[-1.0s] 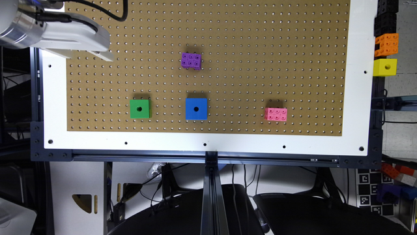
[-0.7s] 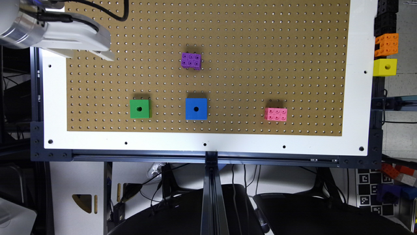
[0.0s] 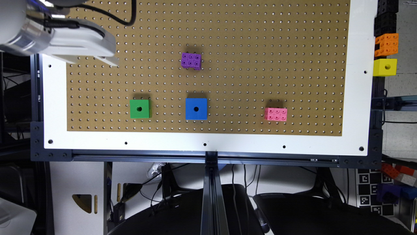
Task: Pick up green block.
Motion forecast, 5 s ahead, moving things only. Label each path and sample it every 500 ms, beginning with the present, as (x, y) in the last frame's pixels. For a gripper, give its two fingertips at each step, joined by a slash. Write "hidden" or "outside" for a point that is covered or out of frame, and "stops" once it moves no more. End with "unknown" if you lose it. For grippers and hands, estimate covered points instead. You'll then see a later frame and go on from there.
robot gripper: (76, 63)/(117, 65) (77, 80)/(117, 82) (83, 91)/(123, 93) (92, 94)/(132, 95) (101, 97)/(140, 98) (112, 101)/(150, 101) (118, 103)/(154, 104) (125, 106)/(158, 107) (128, 108)/(159, 108) (128, 108)/(159, 109) (131, 108)/(157, 109)

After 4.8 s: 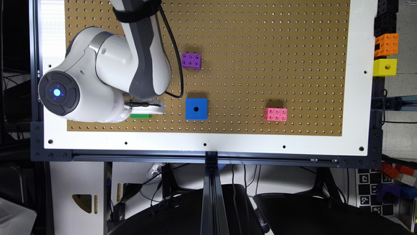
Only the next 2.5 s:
green block: (140, 109) (142, 109) (140, 109) (137, 109) (130, 108) (124, 106)
robot gripper: (130, 108)/(159, 109) (134, 108)/(153, 109) (131, 108)/(151, 109) (128, 108)/(149, 109) (120, 107)/(143, 108) (114, 106)/(138, 107)

